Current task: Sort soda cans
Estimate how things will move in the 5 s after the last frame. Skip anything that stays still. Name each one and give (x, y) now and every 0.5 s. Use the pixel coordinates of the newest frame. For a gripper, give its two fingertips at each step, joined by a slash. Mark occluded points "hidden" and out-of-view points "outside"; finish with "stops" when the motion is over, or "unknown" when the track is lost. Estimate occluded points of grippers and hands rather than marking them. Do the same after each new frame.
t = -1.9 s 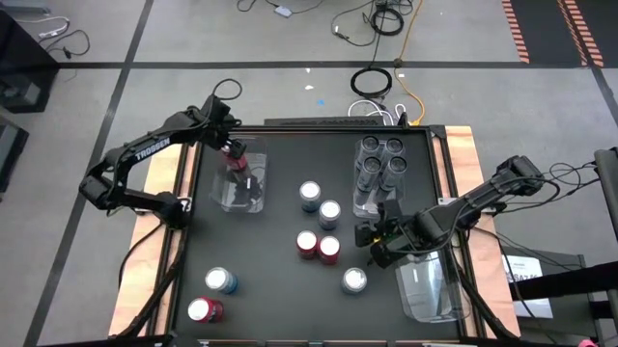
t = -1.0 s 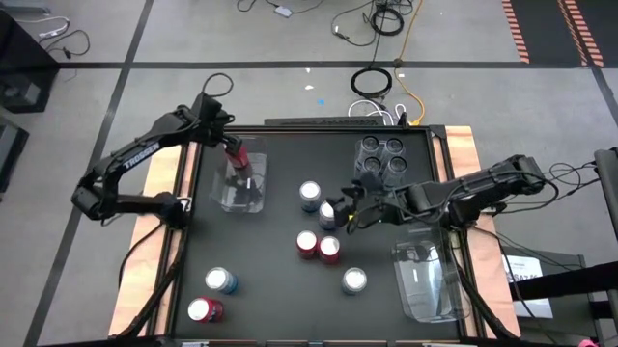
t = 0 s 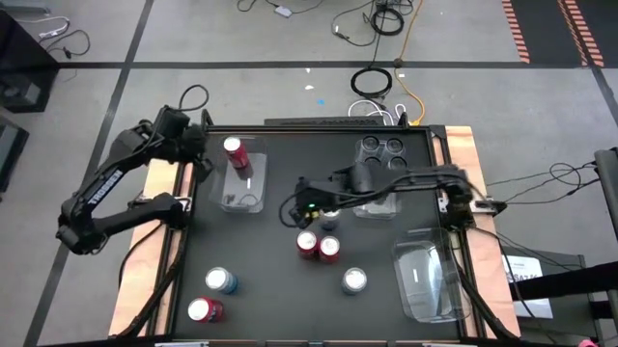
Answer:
robot's left gripper: (207, 152)/(218, 167) (205, 170)/(210, 187) (189, 184)/(192, 199) (187, 176)/(190, 192) (192, 152)/(199, 164) (241, 147)/(245, 160) (279, 189)/(281, 209) (299, 225)/(296, 249) (302, 230)/(300, 254) (307, 228)/(305, 252) (308, 225)/(307, 249)
robot's right gripper: (300, 206)/(316, 194) (298, 225)/(315, 213) (300, 238)/(314, 224) (304, 241)/(317, 226) (307, 247)/(320, 231) (315, 250)/(333, 236) (324, 270)/(342, 255) (329, 282)/(347, 266) (336, 285)/(355, 273) (362, 274)/(378, 259) (362, 270)/(369, 256)

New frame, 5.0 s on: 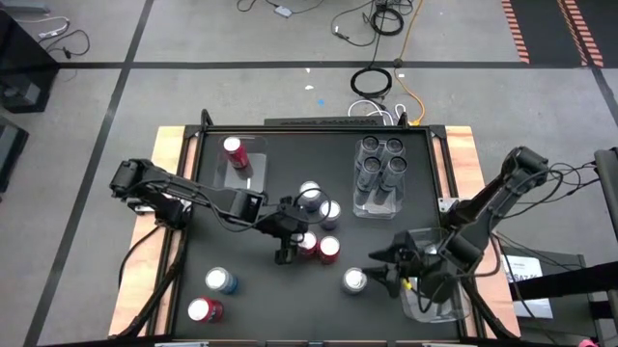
red soda can: (307, 245) (307, 245) (307, 245) (302, 247) (271, 215) (256, 172) (255, 158) (260, 152) (262, 152) (262, 157) (261, 159)
clear plastic bin: (238, 174) (238, 174) (238, 174) (238, 174) (238, 174) (238, 174) (243, 174) (250, 171) stops
robot's left gripper: (308, 225)/(307, 249) (308, 232)/(307, 255) (307, 233)/(308, 254) (304, 236)/(304, 255) (270, 210)/(273, 230) (252, 156)/(258, 173) (250, 146)/(258, 160) (256, 143)/(265, 156) (256, 141)/(267, 154) (257, 143)/(263, 160) (254, 139)/(261, 157)
robot's right gripper: (362, 270)/(369, 256) (362, 269)/(368, 256) (362, 269)/(368, 256) (362, 269)/(368, 256) (362, 269)/(368, 256) (359, 255)/(366, 245) (353, 241)/(361, 233) (351, 235)/(360, 229) stops

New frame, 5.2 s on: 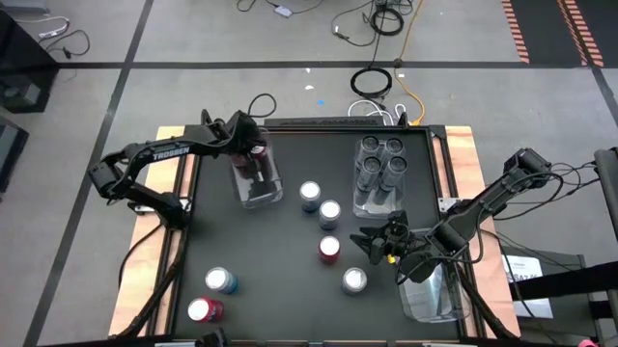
red soda can: (260, 159) (260, 159) (260, 159) (259, 157) (256, 148) stops
robot's left gripper: (253, 139)/(261, 156) (254, 139)/(261, 156) (254, 139)/(261, 156) (252, 135)/(261, 155) (243, 117)/(255, 138) (255, 156)/(269, 171) (297, 216)/(308, 237) (318, 225)/(330, 248) (321, 233)/(333, 256) stops
robot's right gripper: (351, 235)/(360, 229) (351, 235)/(360, 229) (350, 235)/(359, 229) (350, 236)/(358, 229) (350, 236)/(358, 229) (350, 240)/(358, 229) (351, 262)/(358, 248) (354, 266)/(360, 251) stops

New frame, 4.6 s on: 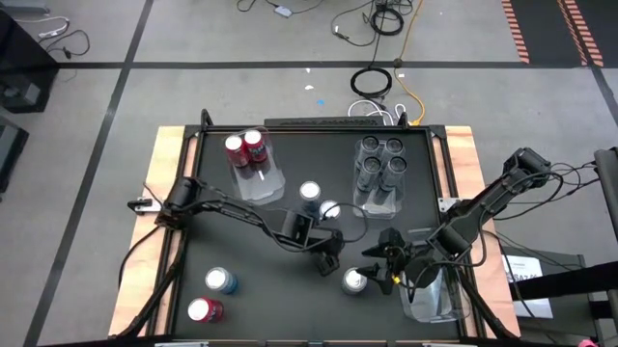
robot's left gripper: (323, 236)/(335, 258) (323, 236)/(334, 258) (324, 238)/(333, 257) (310, 239)/(321, 257) (270, 193)/(285, 209) (250, 149)/(262, 166) (258, 158)/(269, 173) (258, 157)/(269, 169) (257, 157)/(268, 170) (257, 157)/(269, 170) (257, 151)/(270, 166)
robot's right gripper: (356, 270)/(362, 254) (357, 270)/(363, 254) (357, 270)/(363, 254) (357, 269)/(363, 254) (357, 269)/(363, 253) (353, 262)/(360, 248) (348, 251)/(357, 240) (346, 243)/(356, 233) stops

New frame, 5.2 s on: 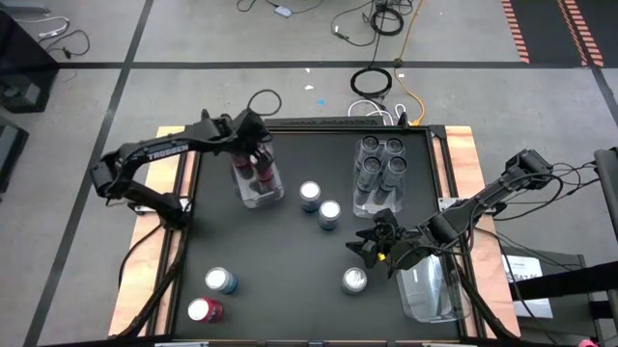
robot's left gripper: (256, 144)/(270, 159) (240, 140)/(253, 156) (226, 171)/(240, 186) (227, 188)/(241, 200) (226, 190)/(239, 203) (225, 190)/(237, 203) (225, 190)/(238, 204) (225, 190)/(237, 204) (230, 188)/(241, 202) stops
robot's right gripper: (346, 243)/(356, 234) (343, 237)/(352, 227) (315, 192)/(318, 189) (288, 166)/(288, 166) (286, 178)/(286, 178) (269, 194)/(269, 194) (271, 188)/(271, 188) (271, 189)/(271, 189) (333, 185)/(333, 185) (393, 237)/(393, 237) (429, 253)/(435, 252)

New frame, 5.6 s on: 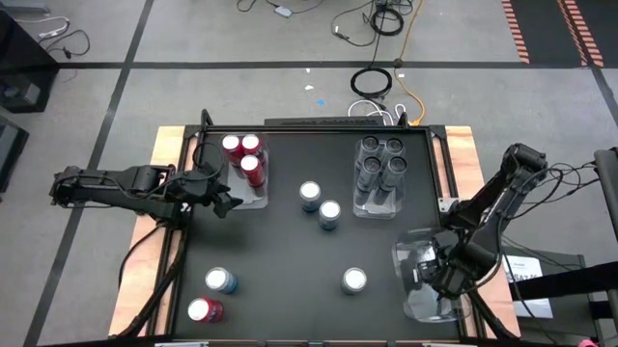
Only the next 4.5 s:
clear plastic bin: (430, 275) (427, 271) (425, 269) (421, 272) (405, 276) (376, 225) (324, 160) (303, 114) (300, 139) (297, 151)
robot's left gripper: (231, 190)/(243, 202) (233, 191)/(244, 203) (233, 191)/(245, 202) (233, 192)/(244, 204) (234, 192)/(245, 203) (235, 192)/(246, 204) (236, 184)/(246, 201) (238, 177)/(249, 194) stops
robot's right gripper: (438, 272)/(457, 268) (434, 279)/(444, 277) (449, 268)/(461, 265) (440, 281)/(450, 278) (443, 278)/(443, 278) (412, 230)/(412, 230) (349, 146)/(349, 146) (323, 112)/(323, 112) (323, 141)/(323, 141) (322, 159)/(322, 159)

